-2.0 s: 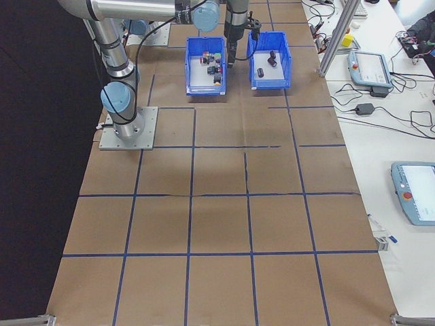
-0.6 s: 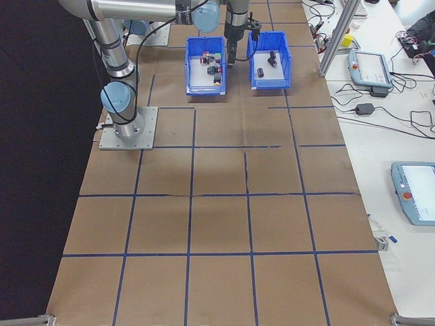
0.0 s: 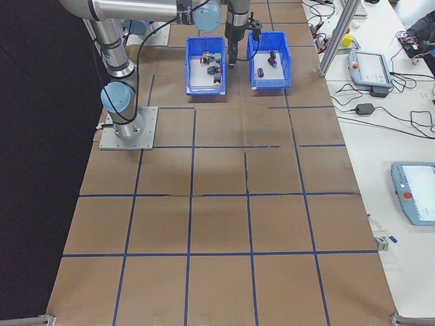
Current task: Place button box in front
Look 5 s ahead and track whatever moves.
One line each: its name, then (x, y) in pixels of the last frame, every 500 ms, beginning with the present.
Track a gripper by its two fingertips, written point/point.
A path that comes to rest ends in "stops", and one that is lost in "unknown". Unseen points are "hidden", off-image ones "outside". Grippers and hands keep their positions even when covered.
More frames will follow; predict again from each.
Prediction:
blue bin with colored buttons: (205, 66) (205, 66) (205, 66) (205, 66) (205, 66) (205, 66) (205, 66) (205, 66) (208, 59) (211, 49) (216, 39)
blue bin with dark cylinders: (269, 60) (269, 60) (269, 60) (269, 60) (269, 60) (269, 60) (269, 60) (269, 60) (272, 59) (276, 56) (290, 70)
robot's left gripper: outside outside/(205, 5) (178, 17)/(193, 20) (176, 33)/(192, 36) (181, 46)/(197, 47) (181, 51)/(197, 52) (185, 59)/(190, 60) (188, 60)/(188, 60) (195, 54)/(195, 54) (196, 39)/(196, 39) (198, 30)/(198, 30)
robot's right gripper: (230, 55)/(230, 69) (234, 59)/(240, 72) (245, 61)/(256, 73) (248, 59)/(265, 67) (249, 55)/(267, 58) (253, 49)/(270, 49) (250, 46)/(266, 45) (247, 57)/(253, 57) (252, 55)/(253, 55) (258, 51)/(259, 51) (270, 59)/(271, 59)

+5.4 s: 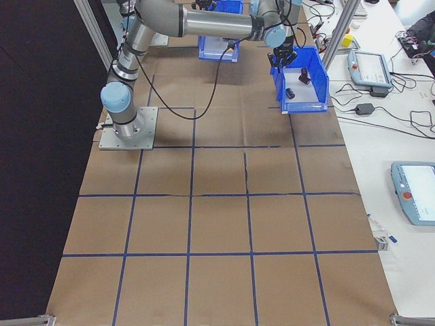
blue bin with colored buttons: (220, 31) (242, 33) (254, 44) (266, 55) (268, 59) (266, 61) stops
blue bin with dark cylinders: (301, 80) (298, 97) (280, 104) (262, 111) (250, 112) (239, 112) (229, 105) (221, 90) (213, 76) (211, 74) (210, 73)
robot's left gripper: (206, 23)/(206, 23) (227, 25)/(228, 25) (248, 43)/(248, 43) (249, 52)/(251, 52) (242, 53)/(257, 52) (242, 46)/(258, 45) (239, 14)/(254, 18) outside outside outside outside
robot's right gripper: (279, 72)/(280, 72) (274, 89)/(276, 89) (254, 97)/(256, 97) (236, 102)/(238, 102) (228, 100)/(229, 100) (217, 100)/(218, 100) (206, 98)/(207, 98) (197, 84)/(198, 84) (194, 69)/(196, 69) (193, 66)/(195, 66) (185, 64)/(201, 64)

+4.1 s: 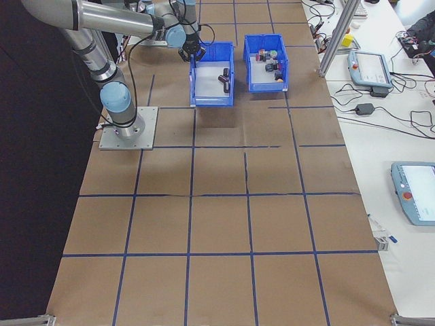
robot's right gripper: (194, 67)/(195, 67) (193, 66)/(195, 66) (185, 64)/(201, 63) (185, 58)/(201, 57) (193, 56)/(210, 57) (214, 53)/(228, 59) (234, 50)/(240, 63) (240, 52)/(240, 66) stops

